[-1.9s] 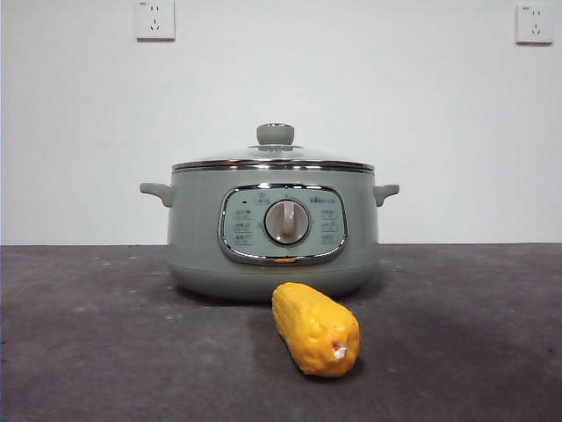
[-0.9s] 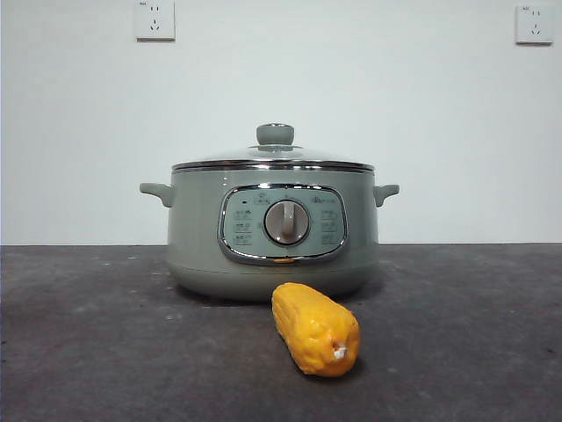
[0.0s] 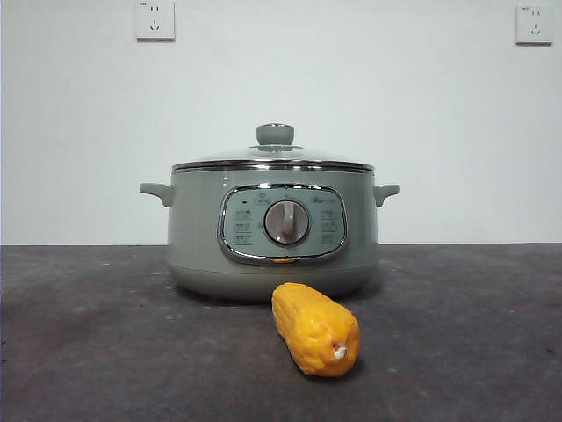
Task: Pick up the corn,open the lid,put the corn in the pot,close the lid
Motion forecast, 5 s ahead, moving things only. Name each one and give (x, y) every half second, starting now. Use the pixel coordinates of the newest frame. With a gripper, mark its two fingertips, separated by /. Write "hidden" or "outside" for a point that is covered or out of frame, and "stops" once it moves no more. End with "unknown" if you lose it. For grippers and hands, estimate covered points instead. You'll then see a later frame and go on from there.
yellow corn cob: (316, 330) (316, 330) (316, 330) (316, 330) (315, 328) (429, 128) (501, 2) hidden hidden hidden hidden
left gripper: outside outside outside outside outside outside outside (243, 109)/(296, 91) (252, 145)/(305, 132) (256, 145)/(303, 134) (261, 142)/(297, 137)
right gripper: outside (421, 13)/(495, 103) (303, 181)/(398, 221) (269, 328)/(377, 327) (300, 330)/(346, 318) outside outside outside outside outside outside

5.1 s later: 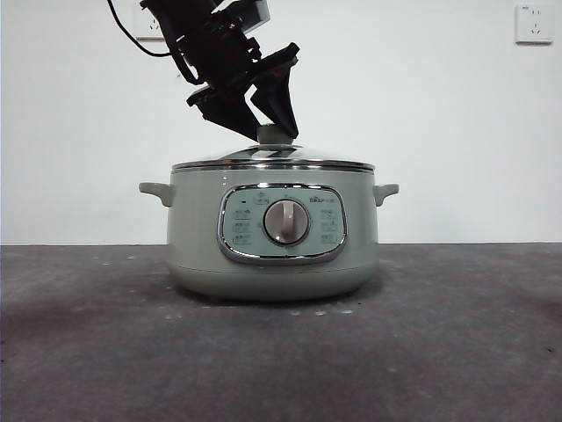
yellow corn cob: hidden hidden hidden (375, 2) (313, 26) hidden hidden hidden hidden hidden hidden
glass pot lid with knob: (274, 153) (273, 151) (240, 73) (162, 0) hidden hidden hidden hidden (110, 0) (197, 46) (267, 98)
left gripper: (262, 142)/(295, 137) (261, 140)/(294, 135) (230, 57)/(265, 47) outside outside outside outside outside outside (224, 42)/(263, 35) (254, 79)/(290, 72)
right gripper: outside outside outside outside (287, 85)/(317, 86) (264, 194)/(288, 193) (265, 168)/(295, 173) (260, 62)/(307, 81) outside outside outside

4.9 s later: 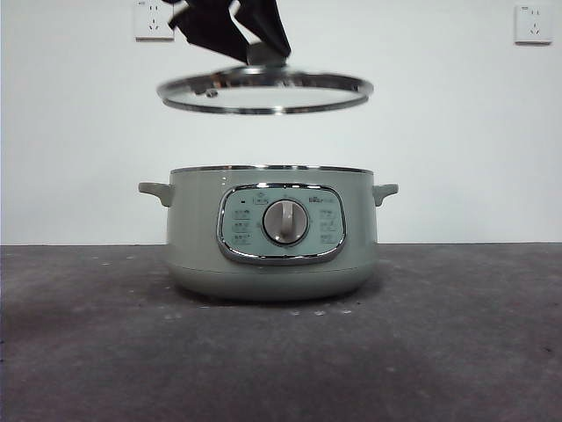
glass pot lid with knob: (265, 84) (272, 134) (274, 151) stops
left gripper: (252, 63)/(288, 55) (261, 119)/(294, 114) (262, 138)/(295, 134) (261, 140)/(294, 136) (234, 78)/(268, 67) outside outside outside outside outside outside

